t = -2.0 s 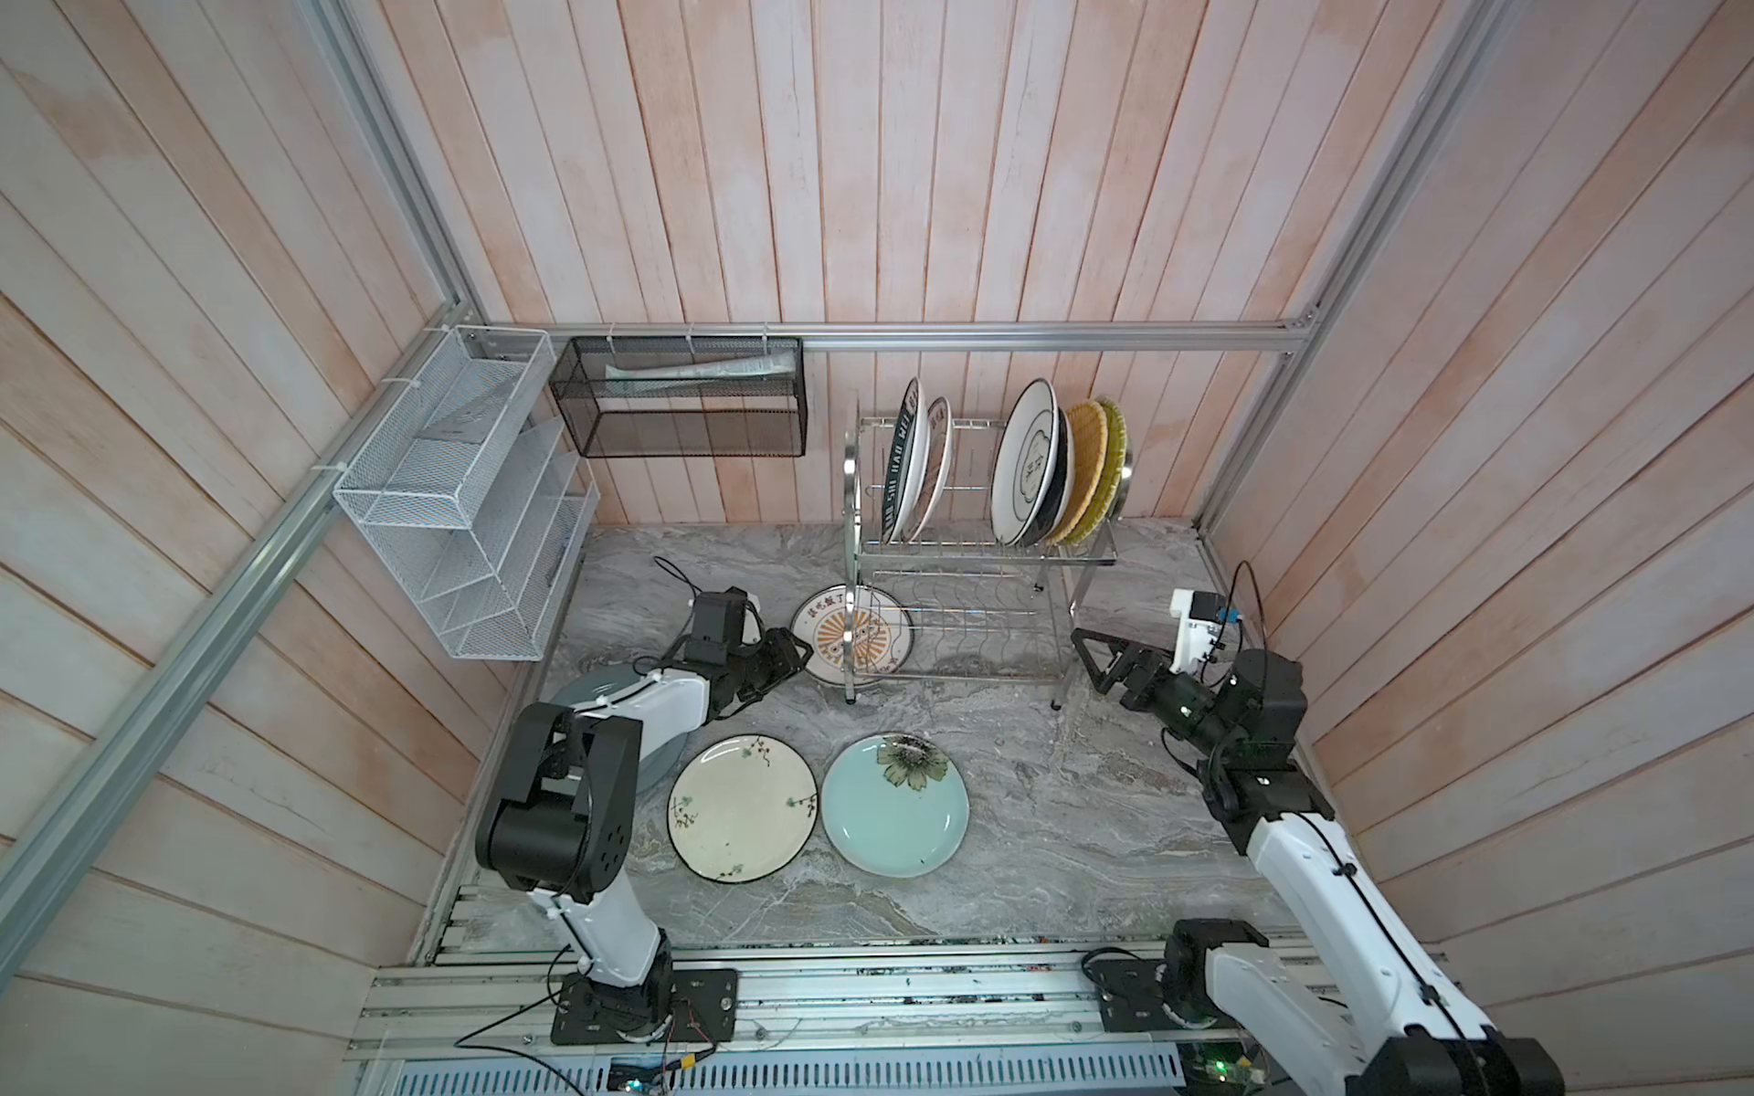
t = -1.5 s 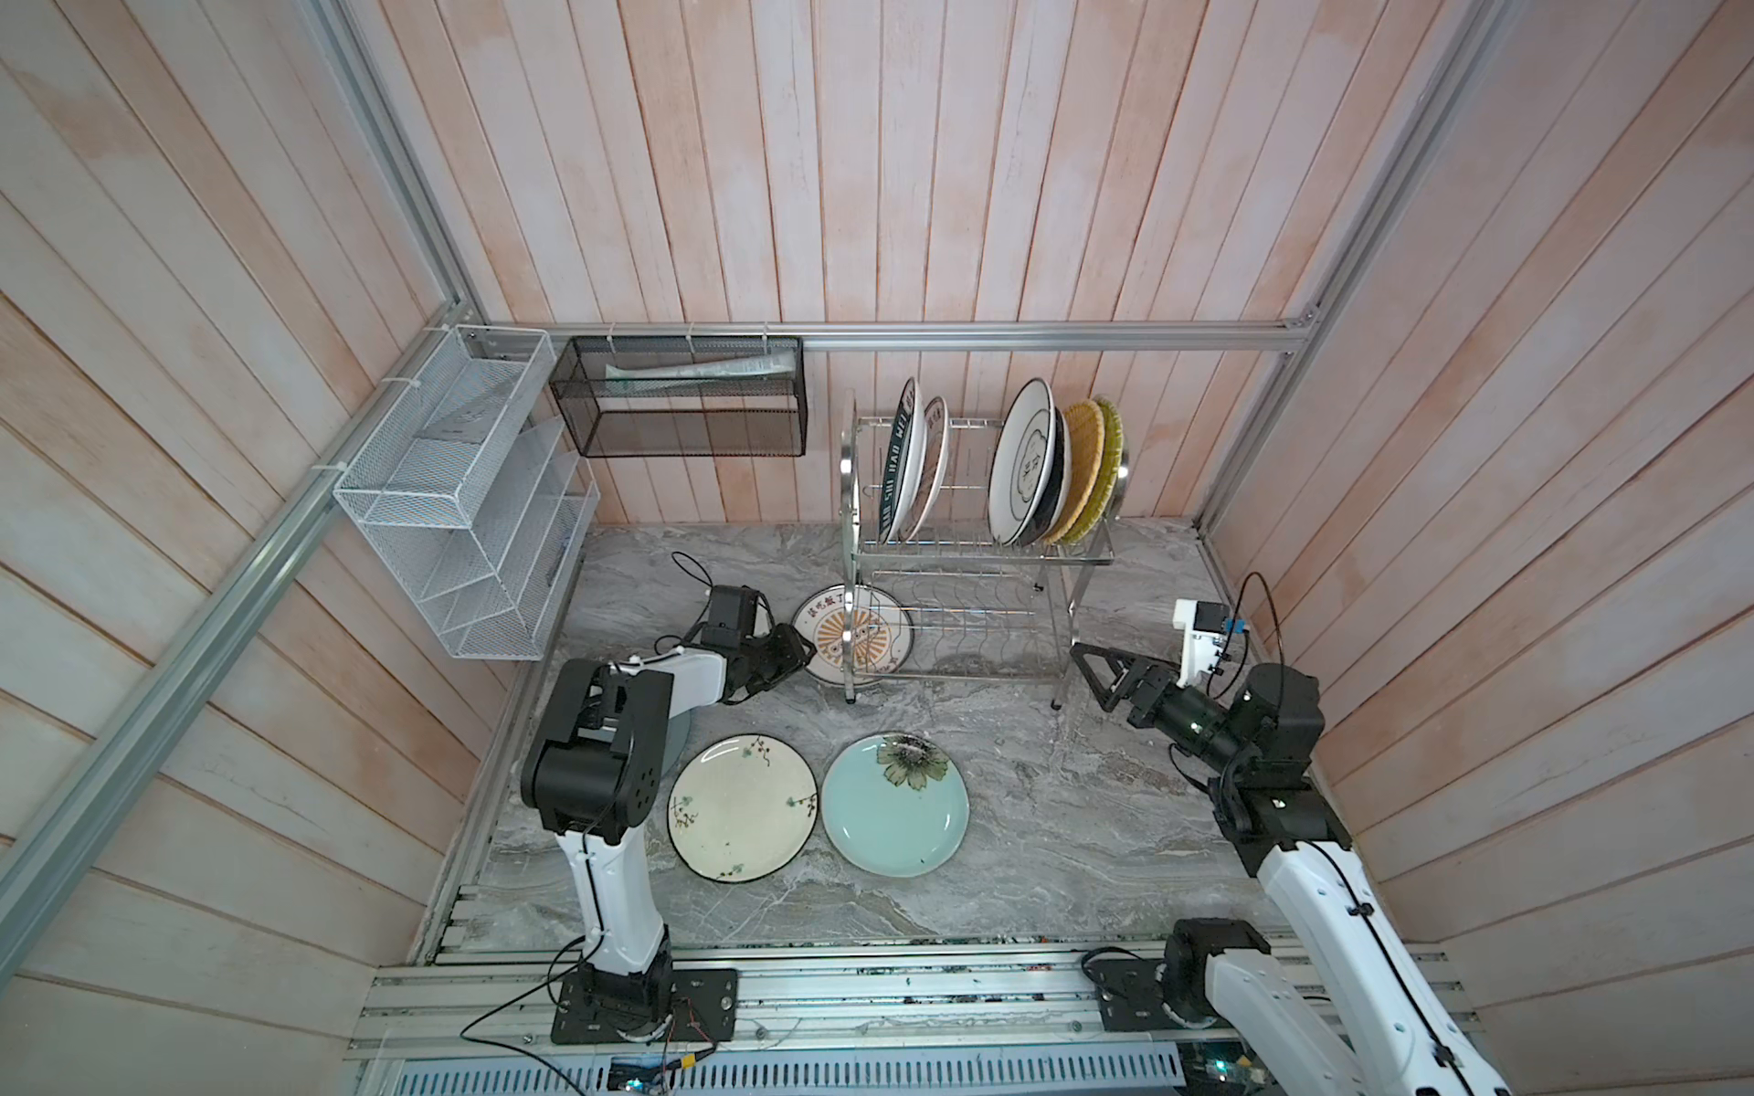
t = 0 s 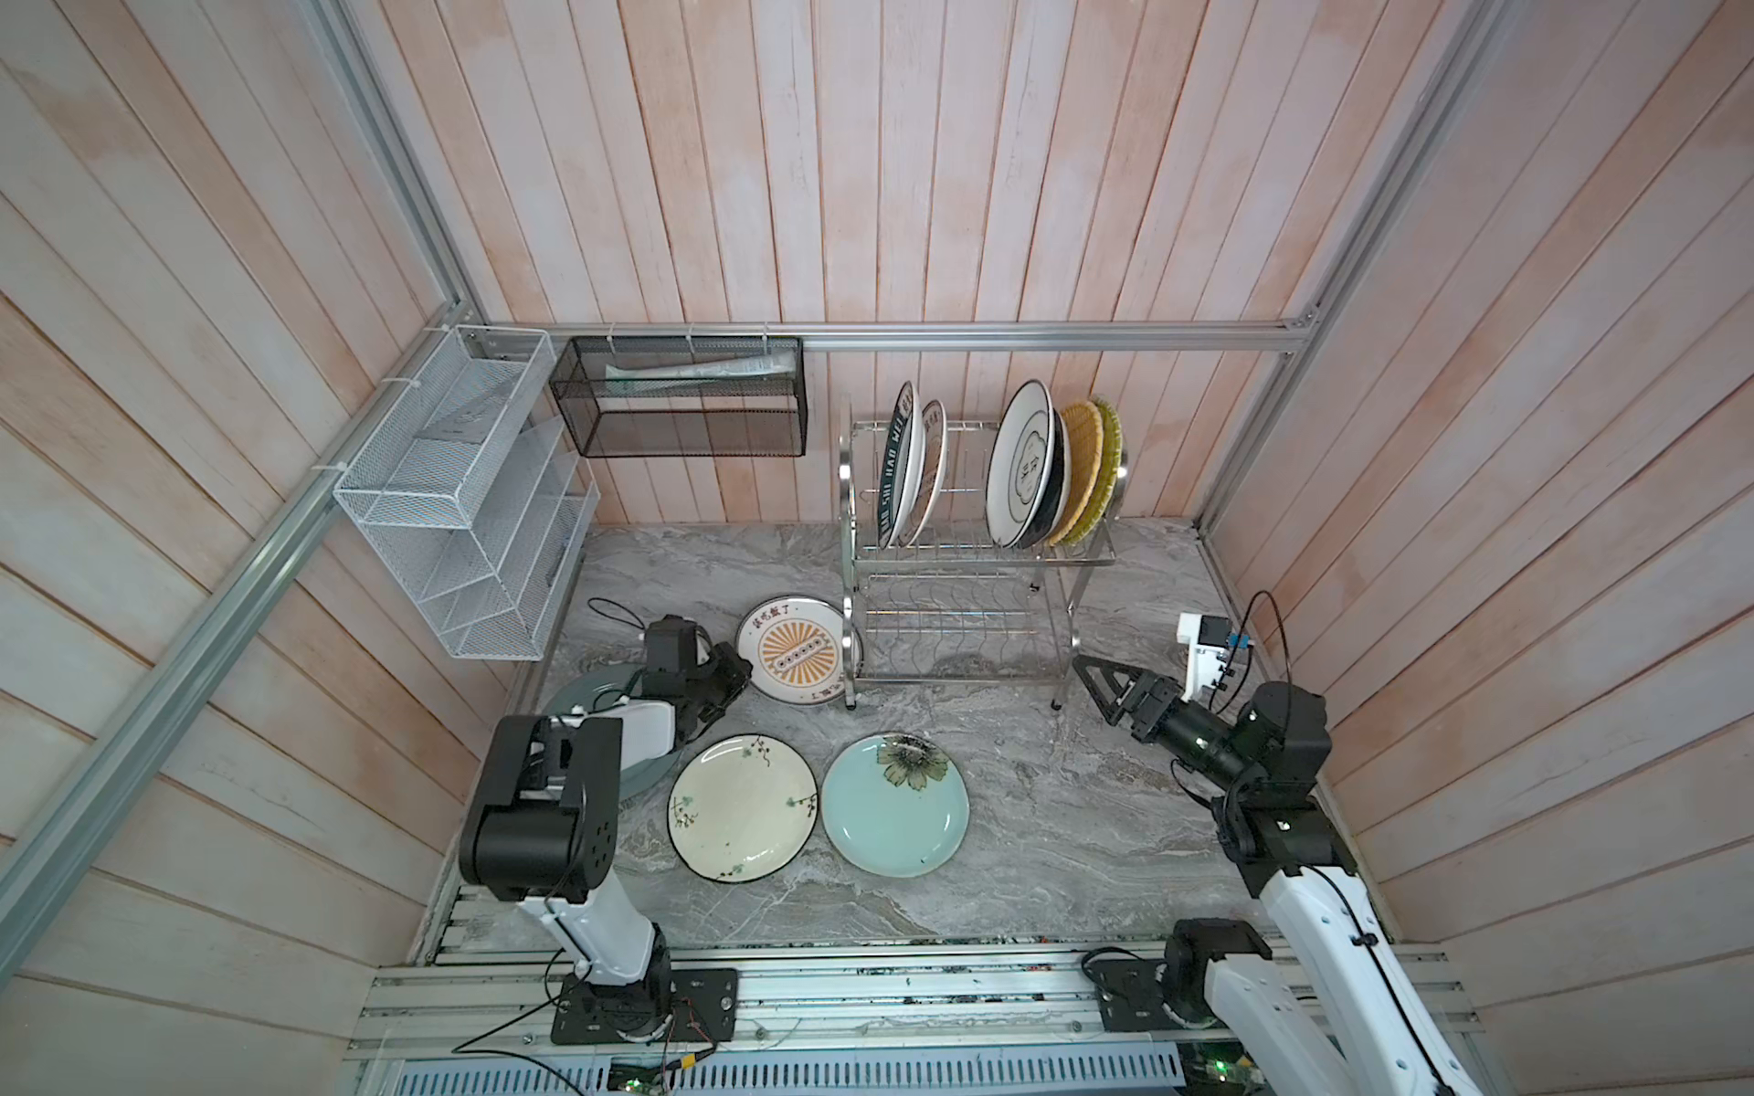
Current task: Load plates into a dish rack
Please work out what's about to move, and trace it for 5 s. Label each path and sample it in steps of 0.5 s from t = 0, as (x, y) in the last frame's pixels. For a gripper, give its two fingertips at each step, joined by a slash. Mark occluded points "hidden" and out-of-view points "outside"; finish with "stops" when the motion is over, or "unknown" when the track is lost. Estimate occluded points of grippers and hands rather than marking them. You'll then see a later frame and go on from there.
white plate with orange sunburst: (798, 649) (721, 616) (824, 671) (889, 707) (899, 710) (901, 708) (935, 680) (972, 632) (1003, 578) (1049, 501) (1107, 443)
robot's left gripper: (749, 666)/(751, 664) (667, 651)/(669, 649) (760, 690)/(762, 689) (822, 715)/(823, 714) (828, 714)/(830, 714) (831, 709)/(833, 709) (800, 705)/(838, 693) (811, 697)/(864, 692) (844, 647)/(896, 654) (871, 657)/(923, 670) (842, 655)/(896, 660)
robot's right gripper: (1078, 659)/(1103, 667) (1039, 666)/(1067, 674) (989, 672)/(1015, 672) (963, 676)/(984, 675) (962, 680)/(972, 681) (964, 688)/(967, 689) (1000, 681)/(1003, 682) (1052, 630)/(1056, 630) (1084, 575)/(1088, 575) (1131, 504)/(1136, 505) (1188, 459)/(1195, 461)

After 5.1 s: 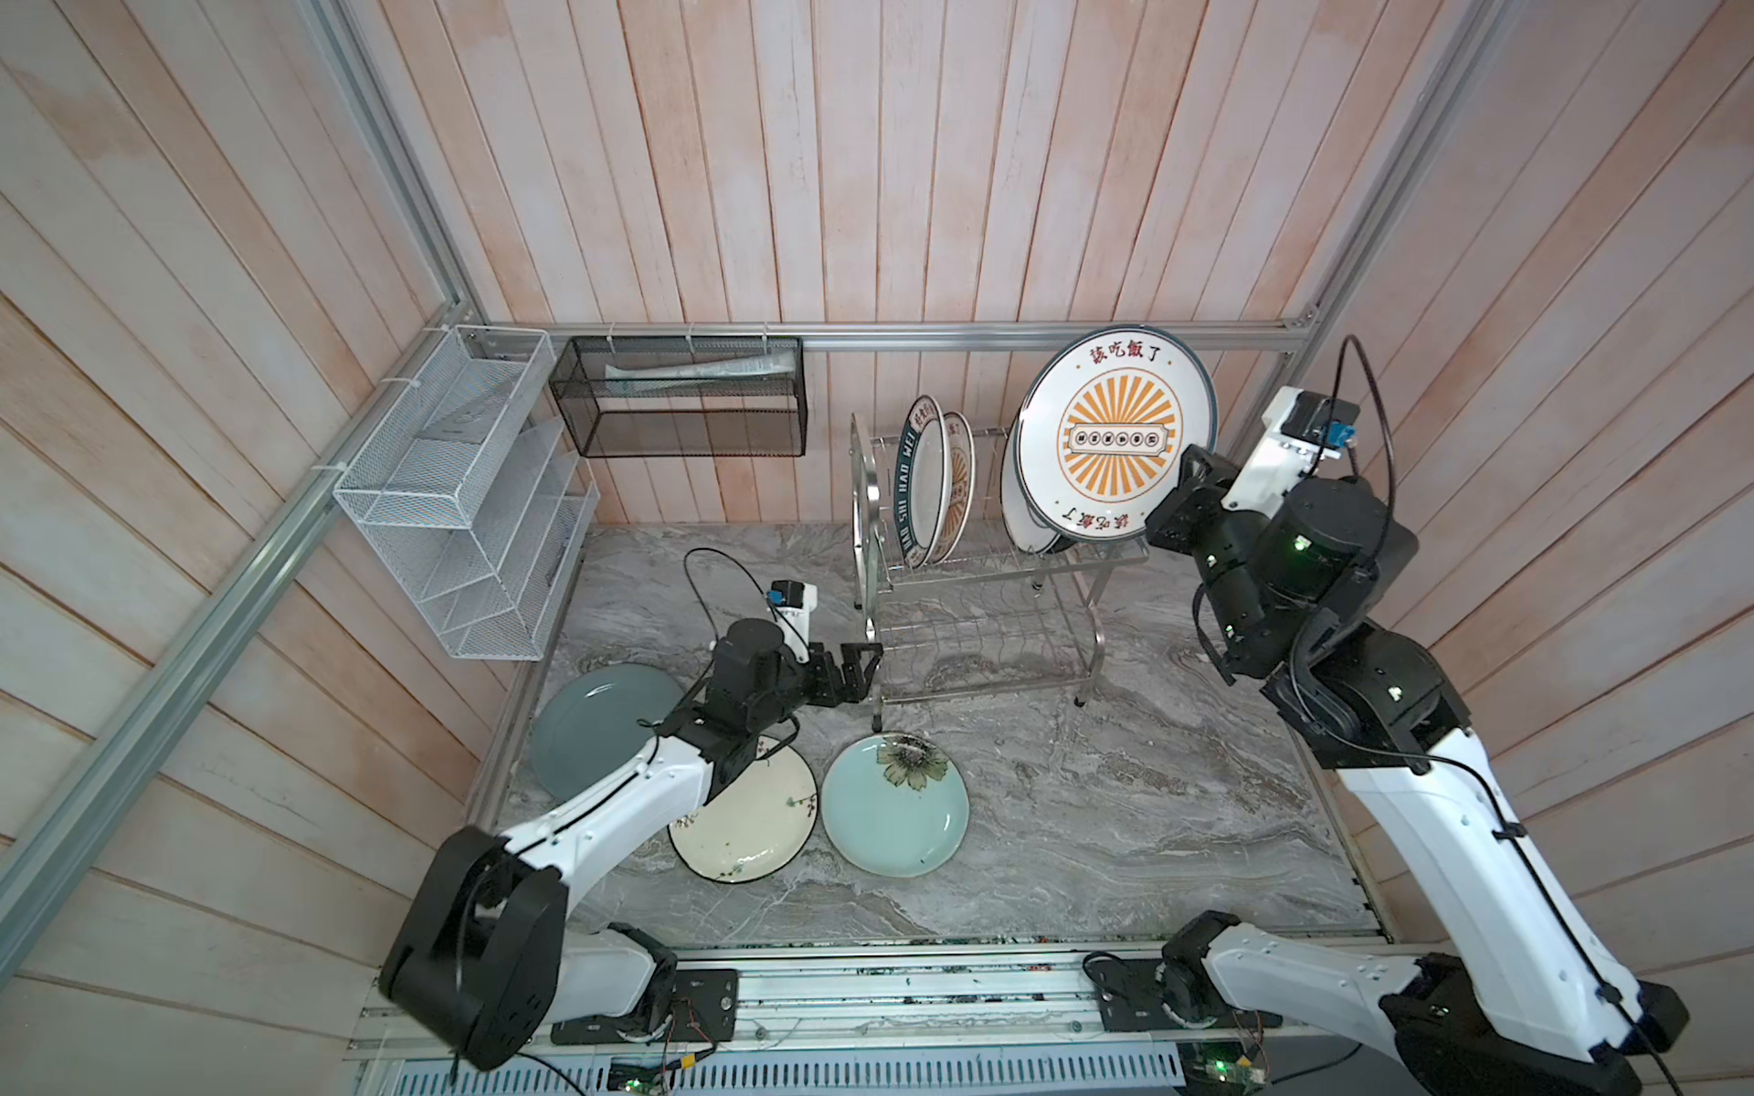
white plate with orange sunburst: (1115, 436) (1066, 431) (1039, 442) (1025, 452) (1014, 466) stops
robot's left gripper: (827, 647)/(882, 650) (760, 646)/(822, 659) (767, 677)/(823, 711) stops
robot's right gripper: (1187, 450)/(1194, 452) (1112, 426)/(1120, 426) (1073, 434)/(1081, 433) (1066, 435)/(1074, 434) (1052, 448)/(1059, 447) (1052, 454)/(1059, 453) (1054, 457)/(1061, 456) (1045, 441)/(1052, 440) (1040, 449)/(1047, 448) (1048, 467)/(1054, 467) (1037, 473)/(1050, 472)

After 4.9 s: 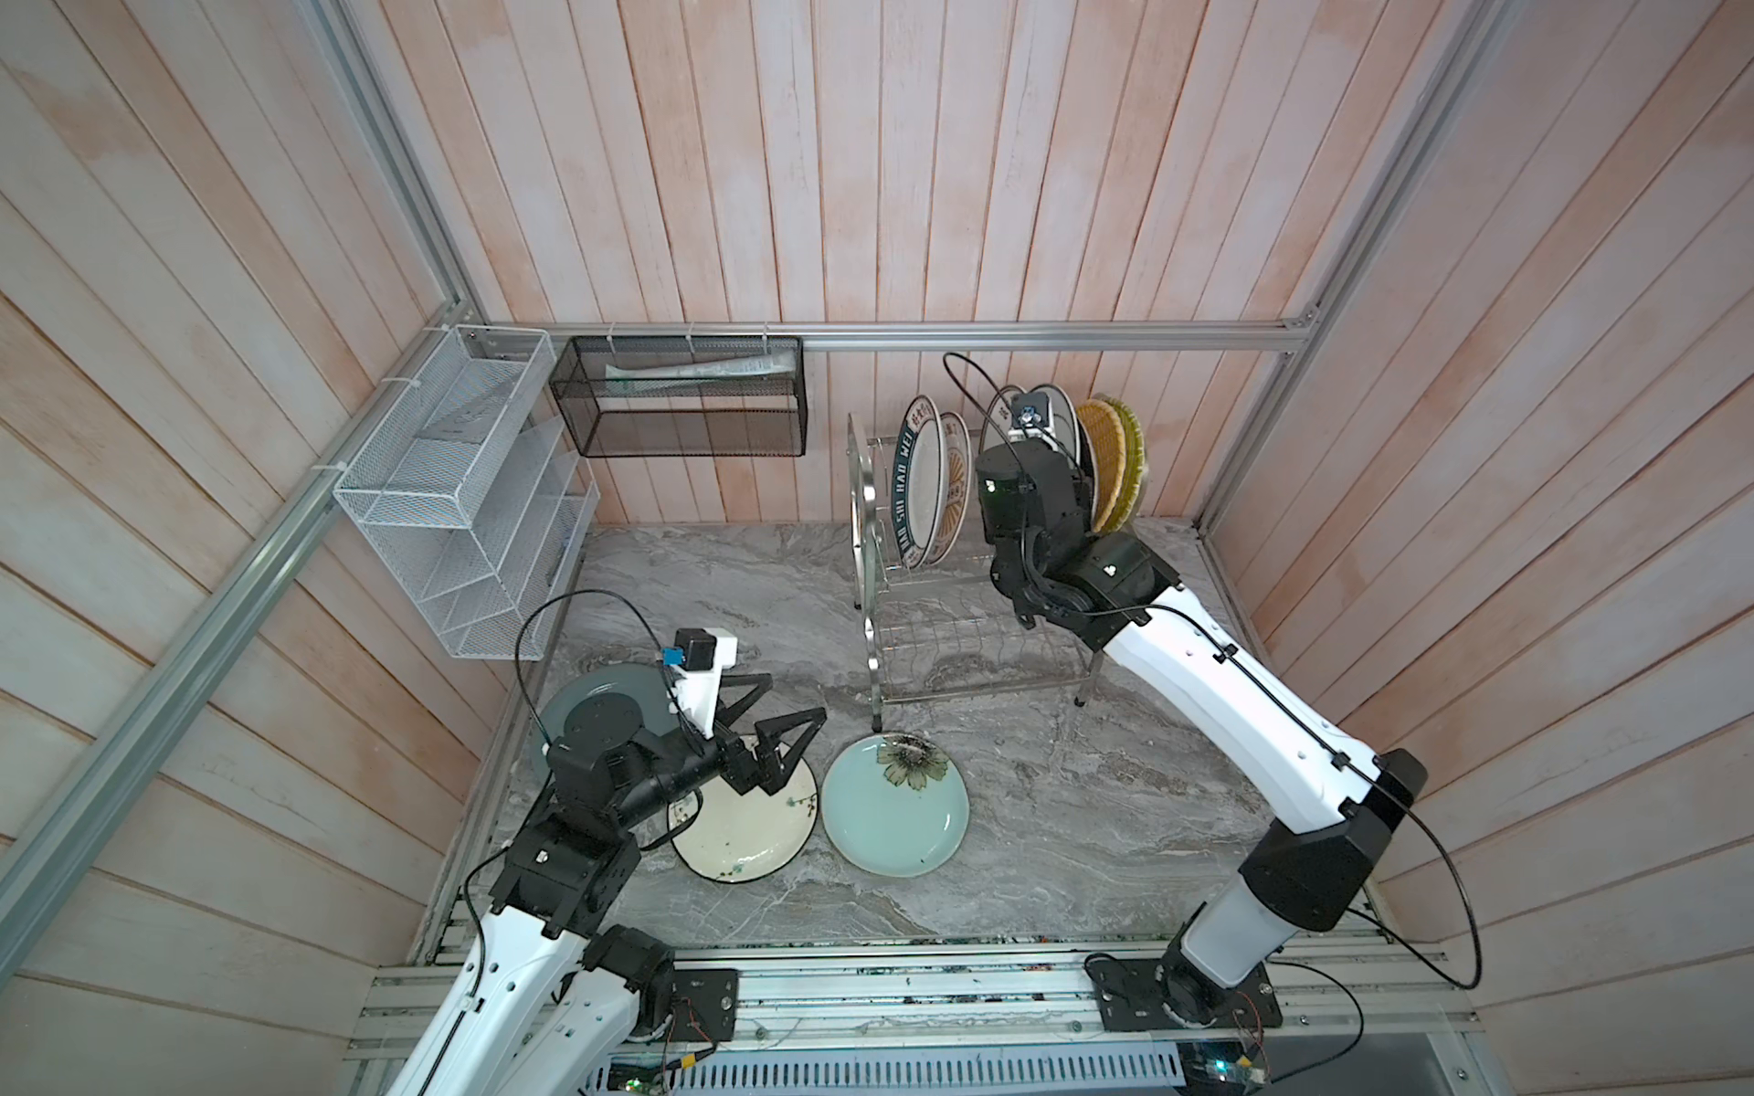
robot's left gripper: (774, 680)/(824, 714) (774, 680)/(824, 714) (774, 680)/(825, 713) (774, 680)/(825, 712) (754, 694)/(808, 702) (667, 773)/(709, 728) (653, 805)/(683, 744) (639, 810)/(649, 745) (651, 822)/(653, 762) (649, 805)/(640, 763) (640, 799)/(629, 765)
robot's right gripper: (1037, 470)/(1049, 470) (1024, 481)/(1058, 477) (1008, 479)/(1065, 472) (1021, 457)/(1092, 452) (1056, 481)/(1155, 475) (1011, 609)/(1083, 589) (959, 700)/(1010, 672) (937, 736)/(981, 706) stops

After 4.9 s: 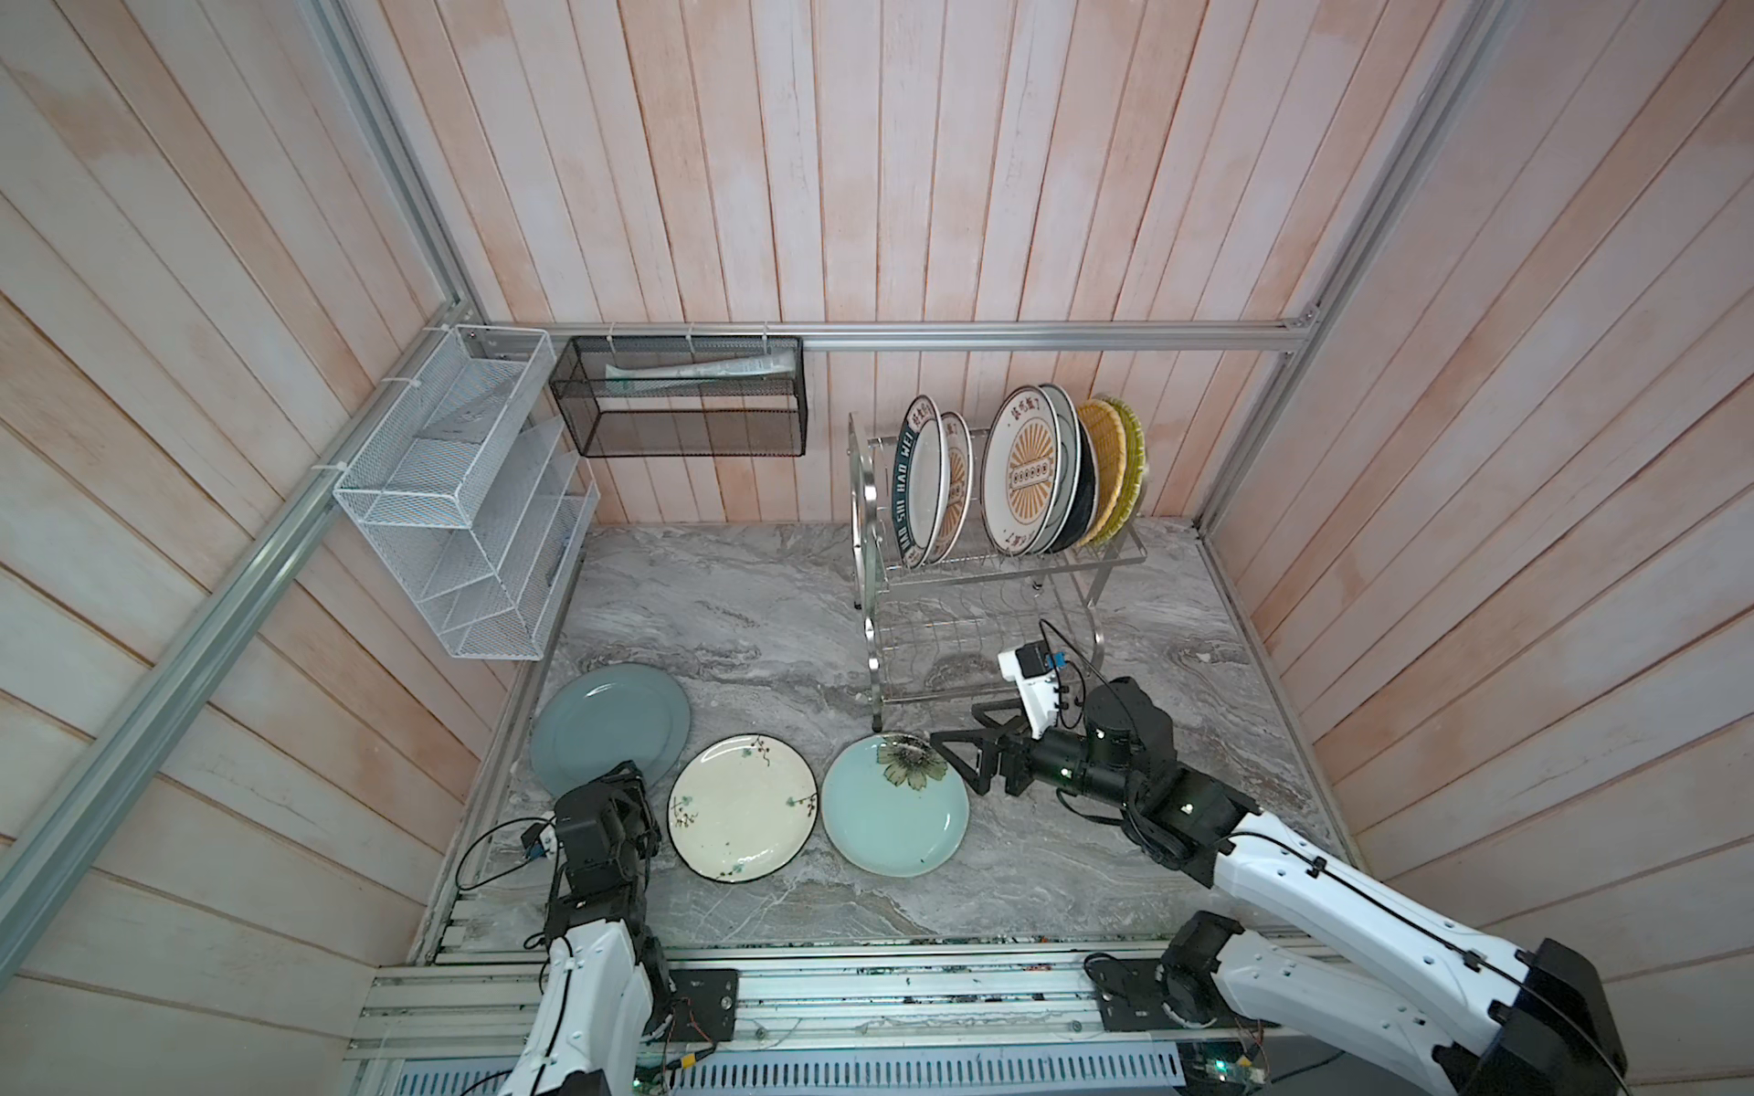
large grey-green plate: (611, 734) (608, 731) (606, 729) (630, 719) (657, 698) (694, 656) (737, 634) (803, 669) (831, 687) stops
robot's left gripper: (639, 800)/(628, 764) (633, 789)/(629, 777) (618, 772)/(617, 768) (632, 771)/(631, 768) (647, 747)/(647, 744) (669, 706)/(670, 703) (694, 691)/(694, 689) (748, 720)/(748, 719) (768, 733)/(768, 732) stops
robot's right gripper: (933, 737)/(973, 711) (937, 738)/(976, 712) (941, 740)/(979, 715) (945, 741)/(984, 718) (943, 740)/(984, 719) (942, 728)/(983, 708) (958, 694)/(997, 678) (930, 679)/(958, 666) (906, 662)/(922, 655) (908, 660)/(914, 658) (901, 668)/(906, 667)

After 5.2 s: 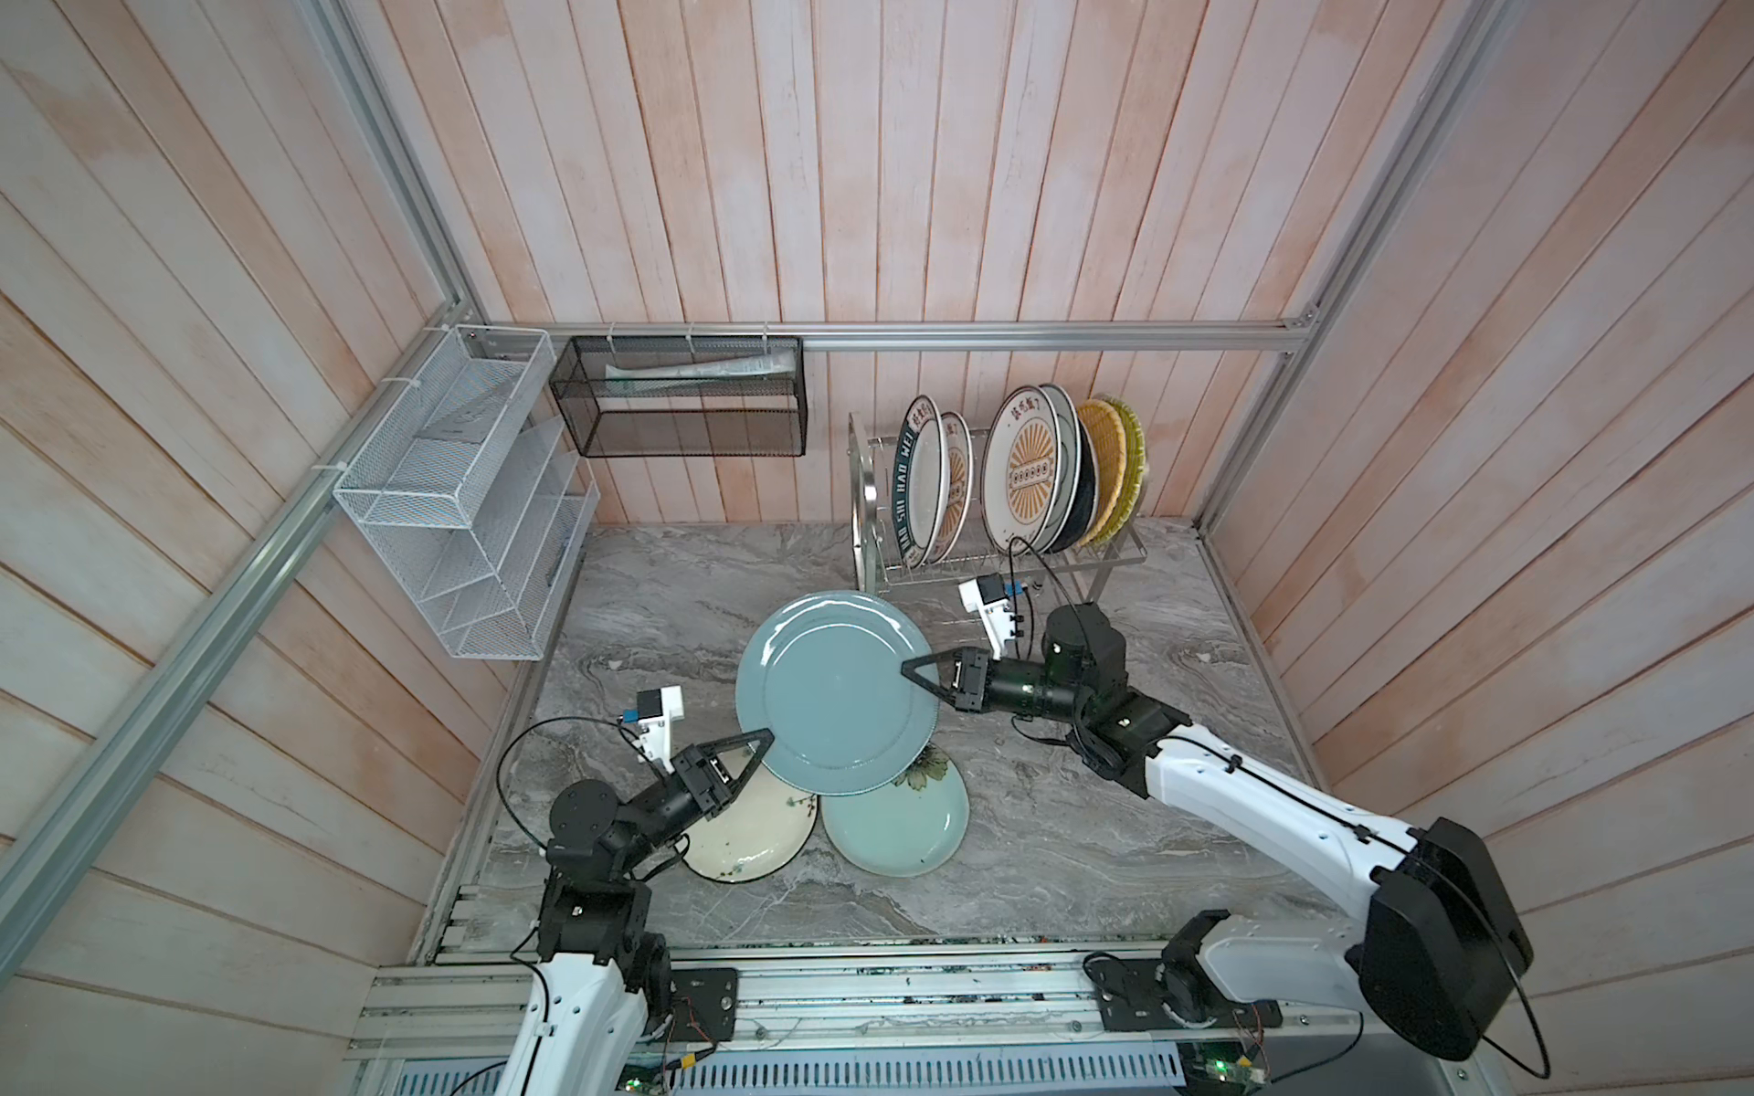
large grey-green plate: (836, 693) (863, 698) (921, 606) (998, 450) (1075, 371) (1063, 387) (1027, 422) (1007, 447) stops
robot's left gripper: (770, 735)/(770, 735) (763, 727)/(772, 722) (735, 687)/(766, 706) (721, 695)/(764, 721) stops
robot's right gripper: (903, 668)/(905, 668) (927, 674)/(929, 674) (967, 626)/(969, 625) (1068, 451)/(1073, 451) (1155, 363)/(1163, 364) (1095, 365)/(1104, 366) (1061, 394)/(1070, 394) (1036, 427)/(1044, 426) stops

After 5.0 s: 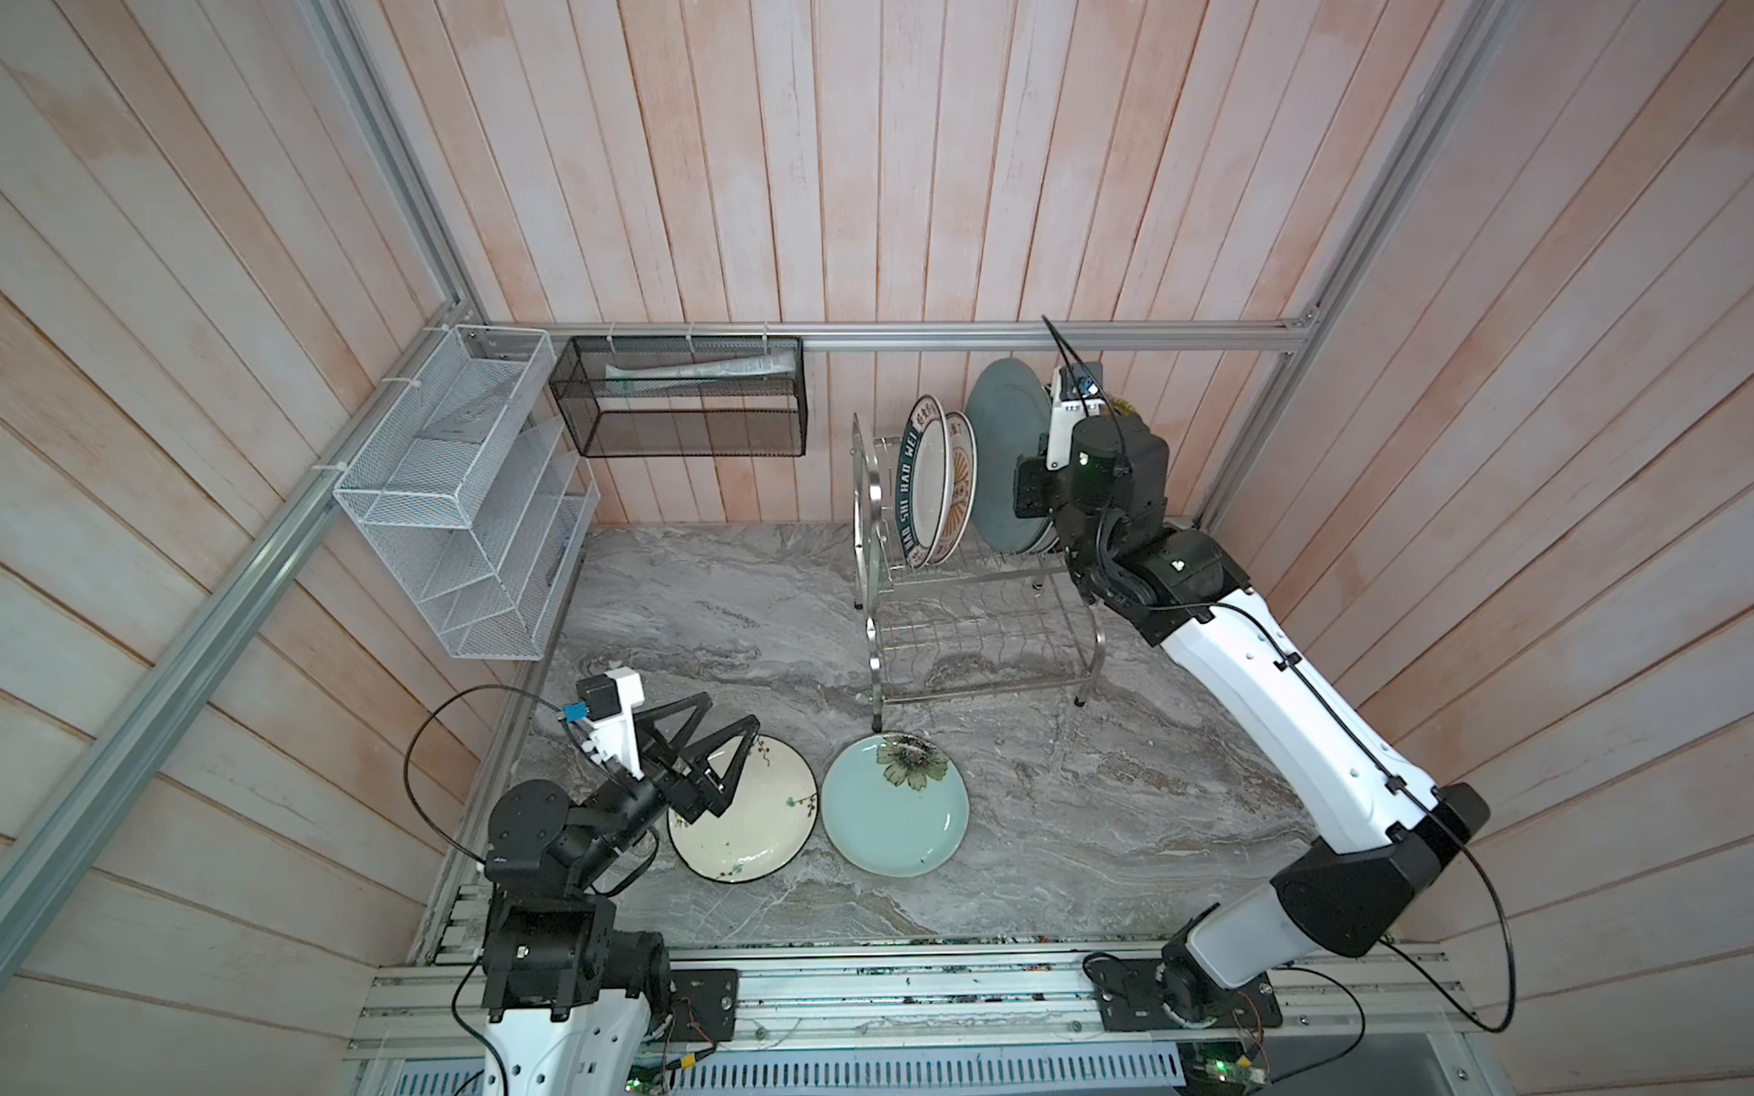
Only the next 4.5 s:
robot's right gripper: (1040, 438)/(1051, 438) (1036, 424)/(1062, 422) (1046, 425)/(1057, 425) (1048, 426)/(1055, 426) (1049, 424)/(1054, 424) (1049, 423)/(1055, 423) (1052, 413)/(1058, 413) (1067, 392)/(1072, 392) (1077, 366)/(1083, 366) (1040, 387)/(1046, 386)

